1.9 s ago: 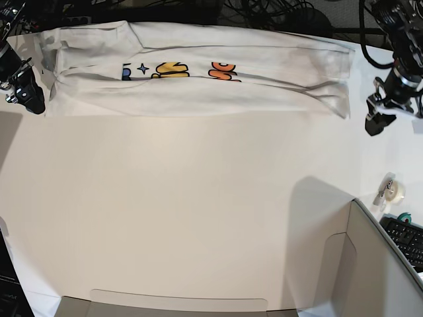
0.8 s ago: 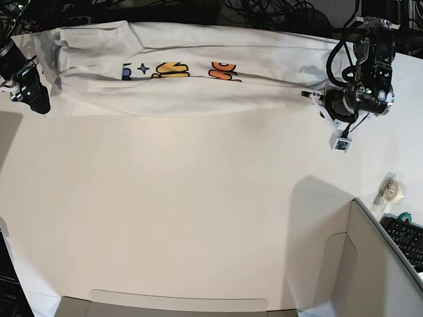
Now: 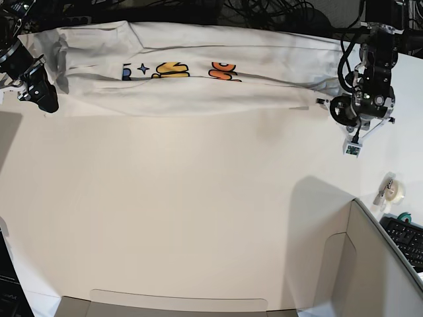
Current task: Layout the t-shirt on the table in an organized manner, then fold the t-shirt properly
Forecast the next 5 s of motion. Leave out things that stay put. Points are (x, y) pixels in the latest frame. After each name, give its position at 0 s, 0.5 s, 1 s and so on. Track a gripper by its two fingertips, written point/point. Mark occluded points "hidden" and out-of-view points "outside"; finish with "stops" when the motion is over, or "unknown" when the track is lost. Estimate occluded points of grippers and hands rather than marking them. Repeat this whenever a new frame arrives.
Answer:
white t-shirt: (192, 71) (190, 70) (189, 70) (189, 70) (189, 70) (189, 70) (189, 70) (189, 70) (188, 69) (186, 69) (172, 72)
robot's left gripper: (342, 116)/(342, 116) (334, 88)/(334, 88) (331, 65)/(331, 65) (382, 104)/(372, 106) (368, 81)/(360, 84) (347, 73)/(336, 76) (357, 81)/(345, 84) (340, 81)/(329, 83) (329, 75)/(318, 77) (325, 73)/(324, 74) (285, 77)/(284, 77)

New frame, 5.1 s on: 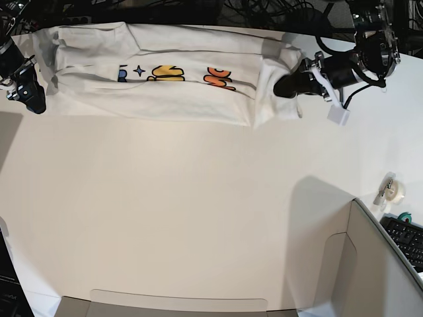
white t-shirt: (169, 73) (141, 73) (137, 74) stops
robot's left gripper: (277, 87)/(276, 87) (197, 77)/(196, 76) (177, 75)/(176, 74) (165, 80)/(164, 78) (160, 86)/(159, 85) (160, 86)/(158, 85) (160, 93)/(150, 81) (186, 95)/(183, 93) (187, 94)/(183, 91) (190, 94)/(186, 91) (190, 94)/(186, 91)
robot's right gripper: (47, 109)/(46, 102) (35, 107)/(35, 100) (33, 102)/(33, 95) (35, 101)/(35, 94) (36, 101)/(35, 94) (36, 101)/(36, 94) (36, 102)/(36, 94) (31, 102)/(30, 95) (29, 94)/(23, 85) (43, 94)/(34, 89) (48, 87)/(38, 85)

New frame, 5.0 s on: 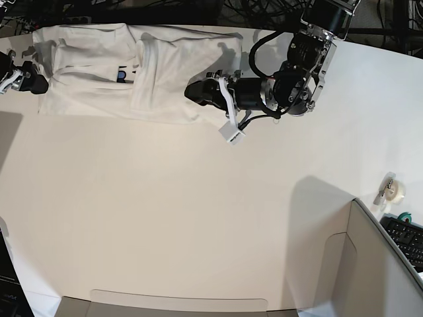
white t-shirt: (137, 75) (137, 75) (138, 75) (139, 75) (140, 74) (141, 74) (142, 74) (134, 78) (110, 82) (128, 84) (146, 86)
robot's left gripper: (190, 94)/(186, 91) (190, 93)/(186, 90) (190, 93)/(186, 90) (190, 89)/(186, 86) (190, 85)/(186, 83) (190, 86)/(186, 83) (197, 86)/(194, 83) (231, 80)/(229, 78) (244, 63)/(241, 62) (248, 61)/(245, 59) (246, 60)/(243, 58)
robot's right gripper: (48, 87)/(38, 85) (46, 79)/(30, 78) (61, 70)/(44, 68) (71, 72)/(56, 70) (74, 74)/(61, 70) (75, 74)/(66, 71) (78, 67)/(76, 67) (71, 84)/(70, 84) (42, 85)/(41, 85) (66, 101)/(64, 101) (138, 104)/(136, 105)

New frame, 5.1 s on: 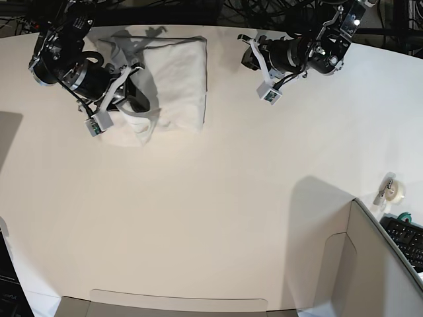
white t-shirt: (150, 87) (157, 85) (164, 84) (173, 83) stops
robot's left gripper: (246, 60)/(243, 58) (243, 60)/(240, 58) (242, 57)/(240, 56) (239, 57)/(237, 56) (239, 57)/(237, 55) (239, 57)/(236, 55) (237, 57)/(235, 56) (237, 60)/(235, 59) (237, 60)/(235, 59) (266, 101)/(263, 100) (204, 66)/(202, 64)
robot's right gripper: (147, 104)/(145, 104) (171, 95)/(170, 96) (181, 90)/(179, 91) (201, 83)/(190, 92) (222, 99)/(209, 114) (150, 154)/(137, 159) (112, 121)/(111, 121) (166, 96)/(166, 96) (204, 82)/(203, 83) (136, 146)/(135, 146) (119, 164)/(118, 164)

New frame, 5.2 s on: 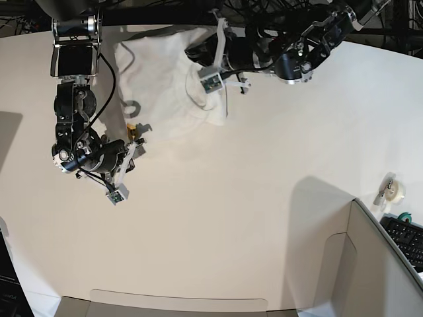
white t-shirt: (173, 82) (173, 83) (174, 83) (171, 86) (171, 92) (176, 100) (178, 102) (178, 102) (178, 102) (178, 103) (170, 105)
robot's left gripper: (192, 50)/(190, 47) (188, 38)/(187, 35) (219, 56)/(218, 54) (226, 83)/(224, 81) (218, 115)/(217, 112) (213, 147)/(211, 145) (234, 183)/(232, 182) (291, 144)/(288, 144) (298, 125)/(296, 125) (300, 120)/(297, 120) (299, 112)/(296, 112)
robot's right gripper: (131, 163)/(131, 163) (147, 154)/(147, 154) (150, 142)/(150, 142) (128, 113)/(127, 113) (115, 87)/(115, 87) (124, 80)/(124, 80) (86, 104)/(86, 105) (96, 141)/(96, 141) (178, 132)/(177, 132) (171, 99)/(171, 99) (171, 101)/(171, 101)

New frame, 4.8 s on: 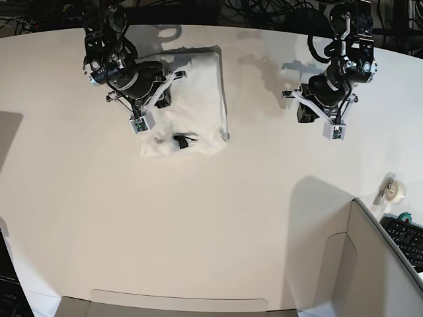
white t-shirt: (177, 103) (159, 107) (61, 110) (27, 109) stops
robot's left gripper: (299, 118)/(296, 117) (299, 113)/(296, 113) (298, 113)/(296, 113) (294, 113)/(292, 113) (294, 115)/(291, 115) (293, 128)/(291, 128) (302, 112)/(302, 112) (325, 69)/(325, 69) (323, 27)/(323, 27) (314, 11)/(314, 11) outside
robot's right gripper: (168, 98)/(167, 98) (149, 103)/(149, 103) (60, 103)/(60, 104) (26, 102)/(26, 102) (4, 136)/(4, 136) (61, 130)/(61, 130) (108, 77)/(108, 77) (122, 49)/(122, 49) outside outside outside

